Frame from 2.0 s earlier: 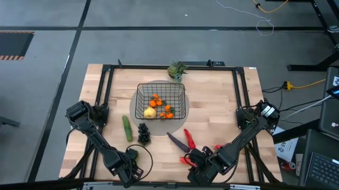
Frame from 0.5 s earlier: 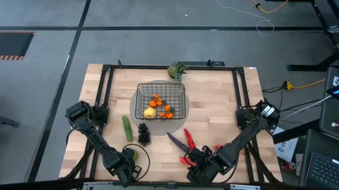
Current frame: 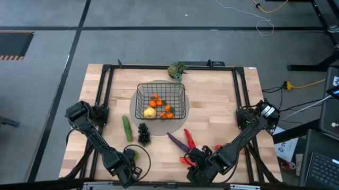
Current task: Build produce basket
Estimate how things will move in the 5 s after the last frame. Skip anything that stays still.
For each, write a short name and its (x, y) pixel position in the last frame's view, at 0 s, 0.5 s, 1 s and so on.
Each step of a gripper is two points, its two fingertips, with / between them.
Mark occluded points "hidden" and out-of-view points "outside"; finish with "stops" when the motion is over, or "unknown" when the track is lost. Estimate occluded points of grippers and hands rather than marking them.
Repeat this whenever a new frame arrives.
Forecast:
green pear: (132, 155) (145, 154) (157, 126) (163, 121) (169, 115) (175, 109) stops
robot's left gripper: (130, 169)/(130, 169) (145, 168)/(145, 168) (160, 137)/(160, 137) (166, 110)/(166, 110) (165, 100)/(165, 100) (161, 100)/(164, 104) (157, 118)/(160, 122) (144, 135)/(147, 139) (137, 137)/(140, 139) (139, 136)/(144, 139) (141, 134)/(147, 137)
robot's right gripper: (188, 169)/(192, 162) (187, 167)/(191, 160) (183, 168)/(187, 161) (181, 169)/(185, 162) stops

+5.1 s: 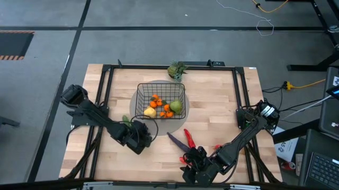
black grape bunch: (144, 134) (143, 139) (147, 145) (158, 133) (153, 102) (152, 98) (158, 101) (160, 104) stops
robot's left gripper: (141, 135)/(148, 137) (145, 145)/(150, 147) (154, 155)/(155, 156) (163, 131)/(162, 134) (157, 100)/(159, 102) (155, 95)/(160, 100) (152, 100)/(157, 103) (154, 131)/(155, 136) (146, 144)/(145, 151) (146, 145)/(145, 152) (142, 147)/(141, 155)
robot's right gripper: (180, 168)/(184, 161) (180, 168)/(184, 161) (180, 168)/(184, 161) (180, 168)/(184, 161) (177, 165)/(181, 159) (176, 166)/(180, 159) (176, 165)/(180, 159) (177, 168)/(182, 163) (189, 152)/(195, 148) (186, 141)/(192, 137) (188, 142)/(194, 138)

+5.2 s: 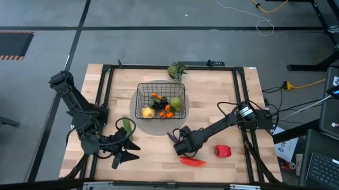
red chili pepper: hidden hidden (170, 121) (166, 99) (174, 109) stops
robot's left gripper: (141, 149)/(140, 157) (141, 157)/(141, 165) (142, 159)/(142, 167) (143, 158)/(143, 166) stops
robot's right gripper: (188, 143)/(193, 139) (184, 145)/(185, 143) (169, 121)/(171, 119) (165, 102)/(167, 98) (165, 100)/(171, 92) (184, 144)/(186, 134) (201, 169)/(201, 157) (211, 181)/(212, 168) (210, 177)/(209, 165) (212, 164)/(211, 154) (220, 153)/(220, 145)

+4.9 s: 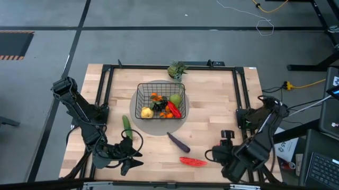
red bell pepper: (223, 151) hidden hidden hidden hidden hidden hidden (234, 150) (233, 150) (233, 150) (231, 152)
robot's right gripper: (219, 157)/(219, 149) (217, 155)/(218, 148) (216, 156)/(217, 150) (217, 154)/(218, 148) (219, 152)/(220, 149) (219, 151)/(219, 151) (211, 154)/(211, 154) (215, 157)/(217, 152) (225, 153)/(225, 146) (225, 152)/(225, 147) (225, 151)/(224, 149)

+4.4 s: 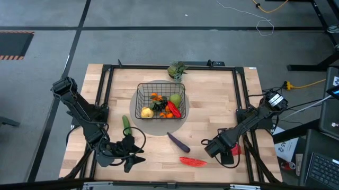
red bell pepper: (233, 150) (232, 152) (230, 154) (229, 155) (228, 156) (229, 156) (230, 156) (221, 151) (210, 144) (199, 138) (178, 119)
robot's right gripper: (226, 153)/(225, 147) (225, 152)/(224, 148) (222, 152)/(222, 152) (220, 150)/(220, 150) (215, 150)/(216, 145) (219, 157)/(221, 149) (221, 157)/(223, 149) (223, 155)/(223, 154) (221, 157)/(221, 157) (198, 145)/(199, 144) (179, 114)/(179, 113)

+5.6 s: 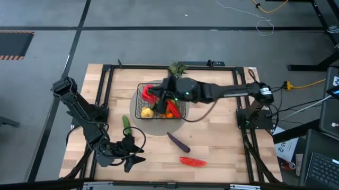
red bell pepper: (150, 94) (145, 101) (147, 99) stops
robot's left gripper: (145, 152)/(146, 160) (145, 152)/(146, 160) (145, 152)/(146, 160) (144, 152)/(146, 159) (144, 152)/(146, 160) (144, 152)/(146, 160) (129, 156)/(133, 162) (118, 130)/(126, 132) (120, 127)/(128, 127) (126, 132)/(134, 132) (122, 133)/(130, 133)
robot's right gripper: (148, 91)/(149, 90) (142, 90)/(144, 87) (141, 107)/(143, 103) (174, 138)/(177, 134) (212, 151)/(216, 144) (208, 169)/(210, 161) (188, 179)/(191, 171) (185, 175)/(188, 166) stops

